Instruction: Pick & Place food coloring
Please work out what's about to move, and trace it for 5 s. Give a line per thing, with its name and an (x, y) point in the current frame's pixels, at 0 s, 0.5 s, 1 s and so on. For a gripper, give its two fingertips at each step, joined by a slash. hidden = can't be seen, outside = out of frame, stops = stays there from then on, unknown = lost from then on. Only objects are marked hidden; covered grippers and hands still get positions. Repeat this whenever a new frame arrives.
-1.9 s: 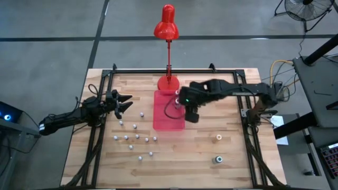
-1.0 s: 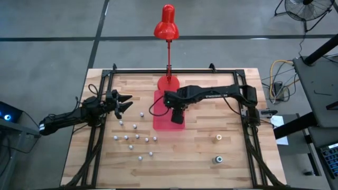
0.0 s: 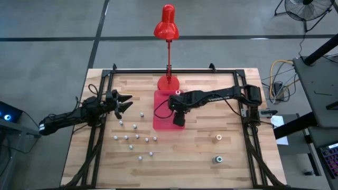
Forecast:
robot's right gripper: (176, 115)/(177, 110) (177, 113)/(179, 106) (185, 112)/(187, 102) (209, 124)/(205, 110) (222, 133)/(215, 121) (224, 141)/(217, 129) (221, 144)/(214, 133) (220, 145)/(213, 134) (218, 145)/(213, 135) (217, 142)/(215, 138) (211, 136)/(210, 132)

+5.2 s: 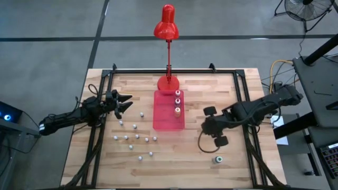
robot's right gripper: (206, 133)/(205, 128) (185, 124)/(183, 119) (176, 119)/(173, 114) (178, 120)/(175, 117) (178, 124)/(175, 120) (178, 122)/(174, 119) (177, 122)/(173, 119) (178, 122)/(175, 119) (179, 121)/(174, 117) (179, 119)/(174, 114) (184, 117)/(180, 110)

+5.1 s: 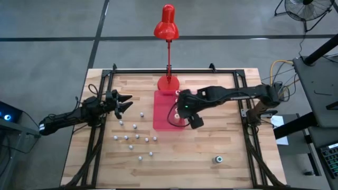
robot's right gripper: (184, 116)/(182, 109) (200, 126)/(201, 115) (214, 148)/(216, 134) (218, 155)/(223, 142) (215, 164)/(222, 153) (214, 162)/(222, 153) (215, 163)/(222, 154) (215, 163)/(221, 156) (216, 161)/(218, 157) (210, 150)/(212, 146) (201, 131)/(201, 126)

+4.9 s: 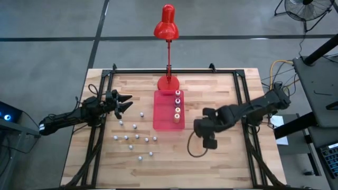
robot's right gripper: (203, 134)/(203, 129) (193, 120)/(193, 115) (183, 121)/(182, 117) (181, 125)/(178, 121) (180, 126)/(177, 122) (181, 125)/(177, 122) (181, 125)/(177, 122) (179, 126)/(176, 124) stops

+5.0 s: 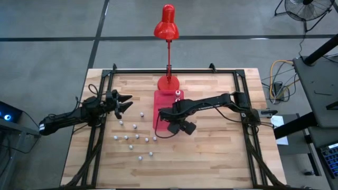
robot's right gripper: (179, 128)/(174, 124) (179, 128)/(174, 123) (178, 127)/(173, 123) (176, 125)/(171, 120) (173, 121)/(170, 114) (175, 109)/(174, 106) (182, 108)/(182, 108) (189, 109)/(189, 109) (197, 118)/(197, 118) (203, 119)/(203, 119) (208, 118)/(208, 118)

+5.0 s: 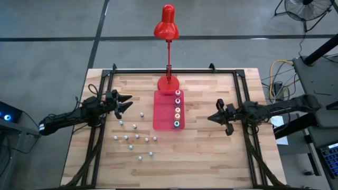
robot's left gripper: (132, 97)/(133, 102) (132, 97)/(133, 102) (132, 97)/(133, 102) (132, 97)/(133, 102) (132, 97)/(133, 102) (132, 97)/(133, 102) (132, 97)/(133, 102) (132, 98)/(133, 103) (132, 91)/(134, 96) (133, 79)/(138, 85) (137, 91)/(143, 98)
robot's right gripper: (208, 118)/(208, 118) (211, 113)/(211, 113) (214, 105)/(214, 105) (217, 98)/(217, 98) stops

